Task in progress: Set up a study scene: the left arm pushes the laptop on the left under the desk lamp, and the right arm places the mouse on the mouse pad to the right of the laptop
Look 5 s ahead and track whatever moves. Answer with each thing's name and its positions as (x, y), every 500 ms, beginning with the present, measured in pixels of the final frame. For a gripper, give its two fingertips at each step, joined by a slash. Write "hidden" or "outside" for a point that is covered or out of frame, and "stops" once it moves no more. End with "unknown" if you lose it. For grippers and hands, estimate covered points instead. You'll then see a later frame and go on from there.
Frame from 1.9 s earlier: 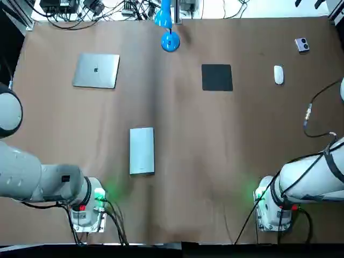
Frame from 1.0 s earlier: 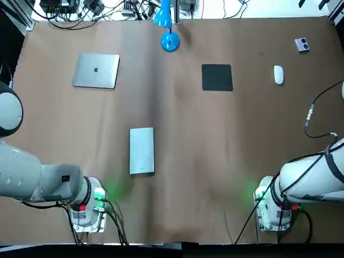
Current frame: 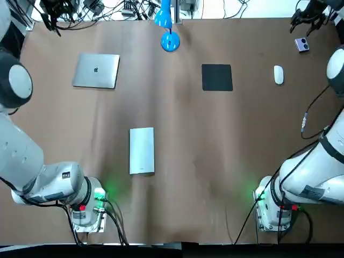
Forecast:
silver laptop: (96, 70) (96, 70) (96, 70) (96, 70) (98, 70) (101, 70) (105, 70) (115, 72) (124, 73) (133, 74) (140, 75)
white computer mouse: (279, 75) (279, 75) (279, 75) (279, 75) (279, 75) (279, 75) (279, 75) (279, 75) (279, 75) (279, 75) (276, 67)
left gripper: (60, 37)/(73, 22) (65, 52)/(72, 37) (71, 69)/(76, 55) (70, 75)/(75, 62) (73, 76)/(78, 63) (77, 77)/(81, 63) (82, 77)/(86, 64) (92, 78)/(96, 65) (101, 81)/(105, 67) (110, 83)/(113, 70) (117, 84)/(121, 71)
right gripper: (291, 32)/(307, 35) (280, 54)/(294, 57) (277, 64)/(291, 66) (276, 68)/(290, 69) (275, 69)/(288, 70) (275, 70)/(287, 71) (274, 70)/(286, 72) (274, 71)/(285, 72) (273, 73)/(285, 73) (273, 73)/(285, 74) (270, 65)/(282, 66)

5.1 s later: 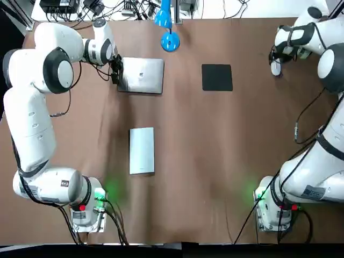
silver laptop: (141, 75) (149, 76) (156, 78) (163, 79) (167, 79) stops
white computer mouse: (275, 66) (256, 56) (235, 61) (224, 70) (217, 77) stops
left gripper: (118, 84)/(121, 71) (126, 86)/(129, 72) (134, 88)/(137, 74) (141, 89)/(143, 76) (145, 90)/(147, 76) (146, 90)/(148, 77) (145, 87)/(148, 73) (134, 76)/(139, 62) (112, 61)/(123, 49) (88, 45)/(103, 39) (64, 28)/(80, 25)
right gripper: (270, 64)/(282, 65) (250, 54)/(262, 55) (230, 59)/(241, 60) (219, 68)/(230, 69) (211, 75)/(223, 76) (209, 77)/(222, 78) (213, 67)/(227, 68) (227, 46)/(242, 45) (254, 24)/(270, 22) (280, 12)/(297, 10) (291, 9)/(310, 8)

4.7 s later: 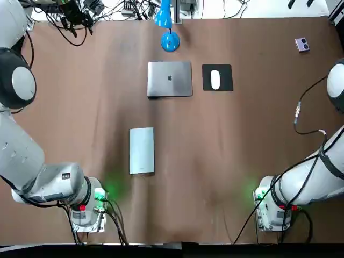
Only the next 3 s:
left gripper: (76, 37)/(92, 34) (53, 20)/(70, 16) (33, 5)/(51, 1) outside outside outside outside
right gripper: (290, 8)/(309, 6) (293, 9)/(312, 9) stops

